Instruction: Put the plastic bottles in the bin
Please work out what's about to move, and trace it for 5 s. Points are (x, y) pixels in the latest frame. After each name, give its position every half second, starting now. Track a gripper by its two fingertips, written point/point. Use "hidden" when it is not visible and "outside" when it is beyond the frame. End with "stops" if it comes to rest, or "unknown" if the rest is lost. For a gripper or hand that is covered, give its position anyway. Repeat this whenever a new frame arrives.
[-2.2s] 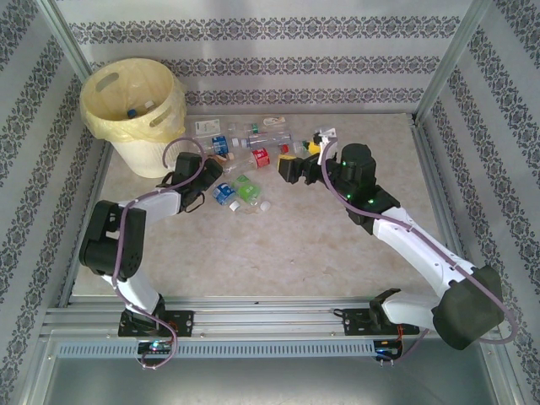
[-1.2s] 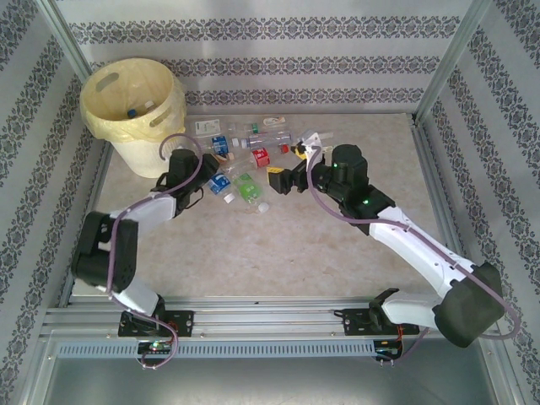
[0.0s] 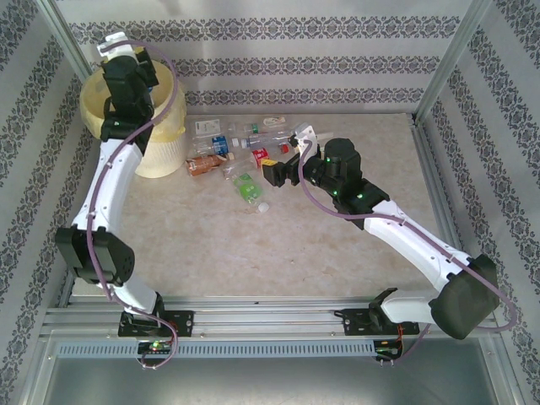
small blue-label bottle with white cap: (147, 81) (134, 90) (140, 102) (144, 105) hidden hidden hidden hidden hidden hidden hidden
green-label bottle: (248, 190) (248, 190) (248, 190) (248, 190) (248, 190) (248, 190) (248, 190) (248, 190) (249, 189) (251, 188) (258, 177)
robot's left gripper: (115, 58)/(136, 52) (107, 72)/(125, 66) (122, 89)/(141, 84) (128, 93)/(152, 88) (126, 87)/(156, 77) (143, 79)/(173, 68) (178, 118)/(203, 106) (165, 130)/(191, 116) (163, 143)/(189, 128) (164, 146)/(190, 131) (188, 152)/(210, 141)
robot's right gripper: (263, 160)/(288, 141) (266, 160)/(291, 141) (266, 162)/(292, 143) (266, 163)/(291, 144) (268, 157)/(295, 144) (266, 168)/(292, 157) (259, 192)/(283, 183) (243, 201)/(266, 190) (246, 204)/(264, 194) (251, 204)/(264, 196) (256, 191)/(270, 185)

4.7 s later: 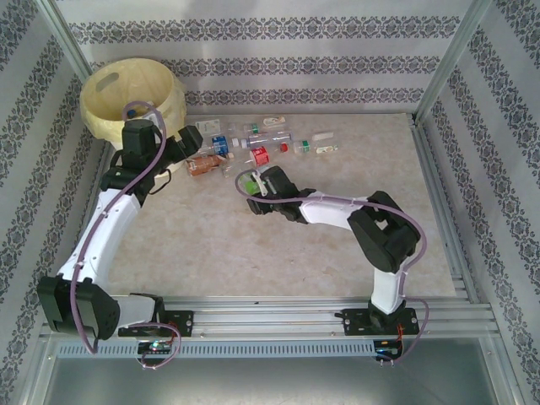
green-label bottle: (251, 187) (263, 169) (264, 162) (254, 152) (243, 143) (223, 117) (178, 82) hidden hidden (140, 97) hidden
robot's left gripper: (171, 148)/(196, 135) (206, 151)/(224, 140) (247, 160)/(262, 150) (254, 153)/(261, 147) (250, 147)/(258, 142) (209, 104)/(221, 99) (159, 72)/(175, 67) (107, 48)/(125, 41) (96, 77)/(107, 65) (104, 78)/(119, 54) (108, 72)/(128, 46)
robot's right gripper: (253, 200)/(267, 193) (260, 184)/(274, 179) (257, 177)/(270, 173) (252, 177)/(265, 172) (248, 175)/(270, 164) (277, 154)/(303, 148) (292, 150)/(319, 147) (295, 150)/(322, 148) (294, 154)/(320, 153) stops

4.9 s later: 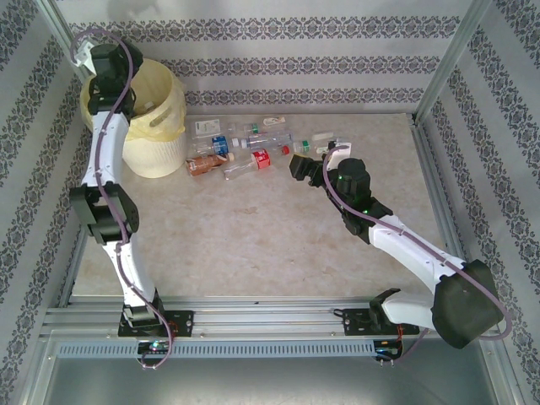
red-label cola bottle: (253, 163) (253, 163) (253, 163) (253, 163) (252, 161) (249, 158) (250, 164) (259, 169) (258, 170) (255, 170) (232, 127)
robot's left gripper: (106, 75)/(124, 49) (157, 96)/(182, 77) (190, 135)/(212, 121) (175, 162)/(199, 147) (170, 169)/(197, 155) (187, 176)/(213, 166) (196, 174)/(223, 168) (225, 184)/(248, 185) (244, 188)/(263, 191) (249, 186)/(258, 188) (224, 145)/(238, 147)
robot's right gripper: (296, 155)/(322, 156) (301, 154)/(325, 162) (287, 151)/(304, 169) (274, 153)/(284, 174) (270, 146)/(276, 165) (265, 139)/(271, 158) (263, 146)/(268, 156) (272, 149)/(278, 156) (269, 150)/(274, 156) (267, 142)/(277, 153) (304, 111)/(320, 123)

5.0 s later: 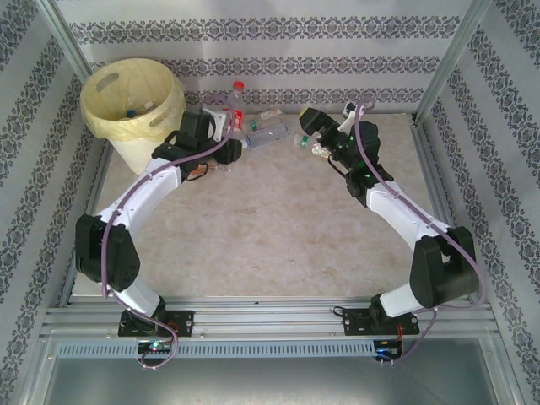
red-label cola bottle: (232, 127) (176, 73) (117, 55) (91, 61) (96, 79) (130, 101) (138, 105) stops
robot's left gripper: (225, 146)/(238, 148) (173, 97)/(190, 97) (112, 81)/(131, 78) (81, 86)/(99, 82) (80, 90)/(105, 83) (76, 92)/(108, 78) (107, 95)/(137, 77) (176, 116)/(203, 102) (189, 142)/(216, 131) (178, 158)/(206, 147) (179, 161)/(207, 150)
robot's right gripper: (304, 111)/(320, 123) (307, 122)/(327, 132) (308, 121)/(329, 131) (314, 122)/(335, 132) (314, 123)/(336, 134) (314, 124)/(335, 135) (310, 128)/(333, 138) (314, 126)/(336, 137) (305, 130)/(329, 135) (311, 133)/(336, 133) (315, 150)/(336, 145)

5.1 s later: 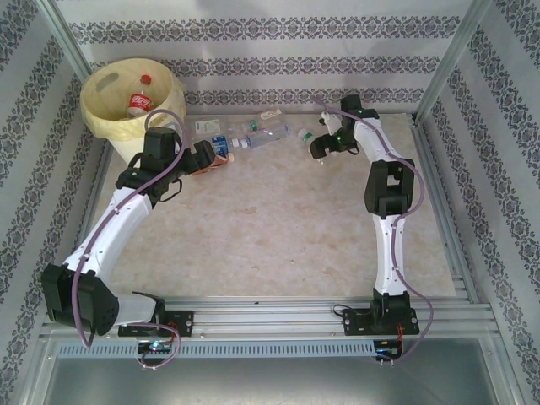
square clear bottle with white cap and green neck band: (316, 145) (317, 144) (329, 135) (312, 136) (289, 140) (274, 143) (268, 145) (252, 137) (212, 106) (159, 80) hidden
robot's left gripper: (180, 162)/(208, 151) (180, 162)/(208, 151) (195, 161)/(220, 152) (228, 158)/(249, 152) (260, 141)/(279, 137) (265, 129)/(277, 126) (266, 129)/(275, 127) (247, 117)/(257, 113) (197, 83)/(210, 80) (125, 50)/(139, 44) (110, 77)/(123, 65)
robot's right gripper: (315, 154)/(335, 148) (316, 159)/(331, 154) (324, 148)/(339, 145) (306, 152)/(320, 153) (280, 162)/(291, 159) (267, 165)/(277, 160) (262, 166)/(279, 158) (300, 149)/(326, 144) (338, 144)/(364, 155) (337, 143)/(362, 155) (334, 143)/(358, 155)

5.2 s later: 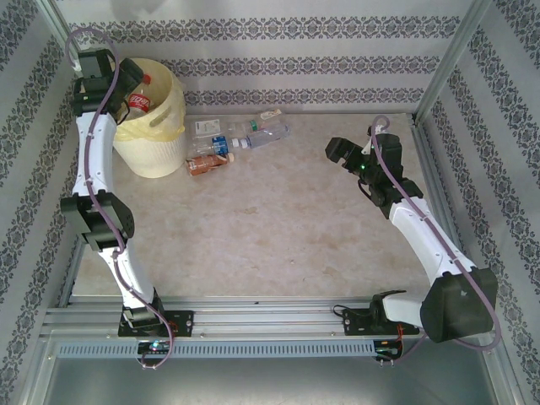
brown-label bottle: (208, 164) (208, 164) (208, 164) (208, 164) (208, 164) (212, 170) (217, 174) (221, 173) (215, 128) (176, 82) (129, 56)
robot's left gripper: (114, 90)/(132, 71) (123, 86)/(150, 67) (181, 88)/(214, 87) (225, 130)/(247, 150) (210, 150)/(228, 171) (200, 163)/(219, 179) (205, 171)/(220, 182) (209, 177)/(221, 185) (210, 142)/(223, 148) (169, 93)/(185, 95) (129, 78)/(143, 72)
robot's right gripper: (333, 144)/(356, 156) (332, 144)/(356, 156) (333, 142)/(357, 155) (337, 144)/(362, 155) (338, 145)/(363, 156) (340, 146)/(366, 157) (340, 146)/(366, 157) (337, 147)/(363, 157) (319, 150)/(345, 150) (299, 154)/(325, 147) (300, 153)/(327, 146)

